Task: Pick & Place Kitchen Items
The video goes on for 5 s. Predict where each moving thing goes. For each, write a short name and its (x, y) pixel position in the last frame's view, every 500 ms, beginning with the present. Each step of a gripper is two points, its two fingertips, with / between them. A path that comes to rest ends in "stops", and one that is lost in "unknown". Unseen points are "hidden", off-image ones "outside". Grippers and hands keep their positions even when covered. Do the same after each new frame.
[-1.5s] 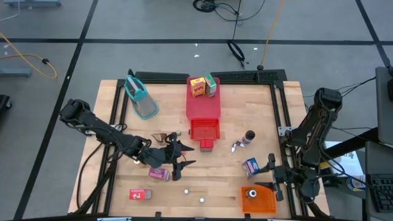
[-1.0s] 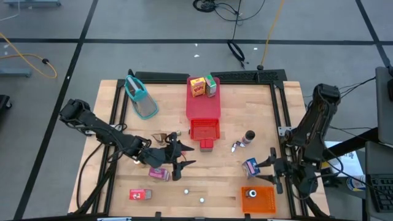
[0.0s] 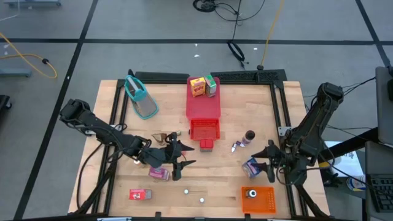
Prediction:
blue carton: (251, 168) (251, 167) (252, 166) (249, 160) (239, 143) (230, 124) (223, 112) (218, 103) (213, 96) stops
robot's left gripper: (195, 150)/(196, 161) (195, 150)/(196, 161) (195, 150)/(196, 161) (195, 150)/(196, 161) (195, 148)/(197, 159) (196, 145)/(197, 156) (196, 145)/(198, 156) (197, 141)/(199, 152) (198, 138)/(200, 148) stops
robot's right gripper: (251, 163)/(252, 156) (251, 163)/(252, 156) (251, 160)/(251, 160) (247, 154)/(247, 154) (239, 134)/(239, 134) (231, 115)/(231, 115) (222, 100)/(222, 100) (217, 90)/(217, 90) (216, 86)/(216, 86) stops

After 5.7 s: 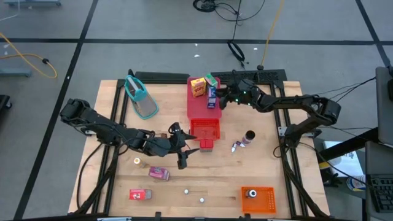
robot's right gripper: (213, 92)/(215, 90) (215, 112)/(216, 107) (229, 131)/(228, 126) (239, 134)/(239, 129) (245, 134)/(245, 129) (247, 132)/(247, 128) (247, 135)/(248, 129) (247, 137)/(248, 130) (246, 140)/(247, 133) (246, 139)/(248, 133) (244, 137)/(246, 131)

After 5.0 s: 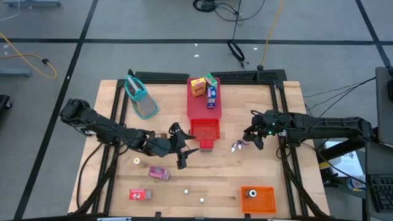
purple spice bottle with black cap: (247, 139) (252, 139) (253, 140) stops
robot's left gripper: (197, 138)/(199, 149) (197, 138)/(199, 149) (197, 135)/(200, 146) (197, 133)/(200, 143) (198, 133)/(201, 143) (199, 133)/(202, 143) (199, 133)/(201, 143) (199, 131)/(202, 141) stops
robot's right gripper: (244, 137)/(246, 131) (248, 136)/(249, 131) (254, 140)/(255, 134) (257, 140)/(258, 134) (262, 147)/(263, 142) (260, 149)/(260, 145) (258, 154)/(258, 147) (258, 147)/(258, 139) (258, 143)/(258, 136) stops

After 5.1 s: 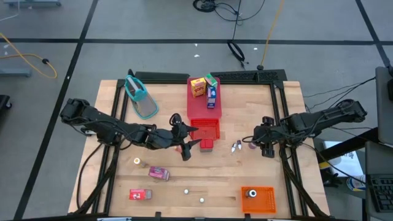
purple spice bottle with black cap: (255, 142) (255, 142) (255, 142) (255, 143) (254, 143) (255, 144) (255, 143) (243, 135) (230, 128) (219, 124) (214, 123)
robot's right gripper: (257, 146)/(257, 136) (258, 144)/(259, 136) (257, 145)/(257, 136) (256, 144)/(257, 135) (253, 146)/(254, 136) (255, 146)/(255, 136) (255, 146)/(256, 138) (249, 142)/(250, 134) (231, 132)/(231, 124) (217, 125)/(218, 118) (215, 121)/(216, 114)

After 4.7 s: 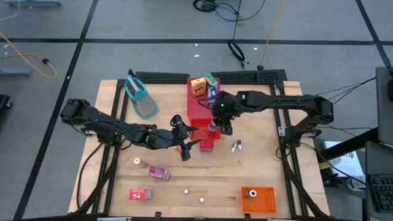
purple spice bottle with black cap: (215, 123) (213, 122) (211, 130) (208, 131) stops
robot's right gripper: (216, 124)/(216, 116) (214, 123)/(214, 115) (210, 123)/(211, 115) (211, 123)/(212, 116) (212, 144)/(211, 136) (211, 151)/(210, 142) (210, 149)/(209, 140) stops

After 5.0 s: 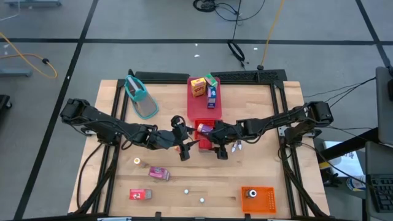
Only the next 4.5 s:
small red box: (205, 145) (205, 145) (207, 141) (211, 130) (214, 126) (216, 125) stops
robot's left gripper: (197, 130)/(200, 140) (197, 130)/(200, 140) (197, 130)/(200, 140) (197, 130)/(200, 140) (197, 130)/(199, 140) (197, 130)/(199, 140) (197, 130)/(199, 140) (197, 130)/(199, 140) (184, 126)/(187, 135) (168, 127)/(171, 136)
robot's right gripper: (208, 149)/(208, 139) (207, 149)/(207, 140) (206, 147)/(206, 139) (212, 131)/(213, 122) (215, 125)/(217, 116) stops

